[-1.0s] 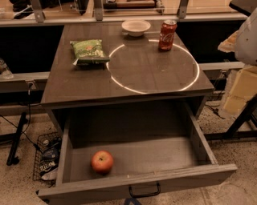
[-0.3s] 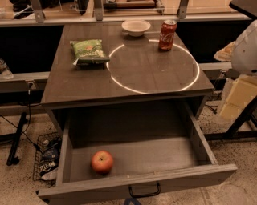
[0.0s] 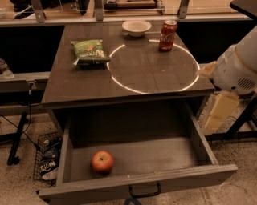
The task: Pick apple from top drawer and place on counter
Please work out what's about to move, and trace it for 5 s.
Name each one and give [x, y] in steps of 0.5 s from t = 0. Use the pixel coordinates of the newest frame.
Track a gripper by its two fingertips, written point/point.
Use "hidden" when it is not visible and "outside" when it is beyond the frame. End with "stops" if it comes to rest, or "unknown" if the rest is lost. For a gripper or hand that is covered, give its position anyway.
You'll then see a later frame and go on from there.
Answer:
red apple: [102, 162] [102, 162] [102, 162] [102, 162] [102, 162] [102, 162] [102, 162] [102, 162] [102, 162] [102, 160] [101, 154]
robot gripper: [197, 73]/[206, 133] [177, 89]/[188, 144] [166, 98]/[177, 151] [160, 102]/[169, 154] [144, 116]/[146, 162] [130, 122]/[128, 165] [120, 127]/[115, 170] [112, 128]/[108, 172] [106, 129]/[102, 173] [104, 134]/[100, 173] [100, 141]/[97, 164]

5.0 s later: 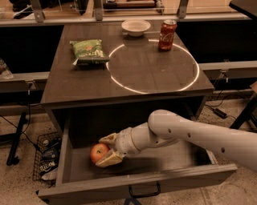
red apple: [101, 154] [114, 146] [130, 133] [144, 114] [152, 97] [157, 85] [154, 75] [150, 73] stops
robot gripper: [100, 141]/[97, 164] [112, 132]/[110, 156] [127, 119]/[126, 144] [142, 100]/[140, 126] [151, 83]/[148, 109] [156, 71]/[152, 96] [155, 62]/[149, 85] [152, 60]/[145, 82] [151, 60]/[144, 81] [156, 55]/[145, 87] [161, 50]/[147, 93]

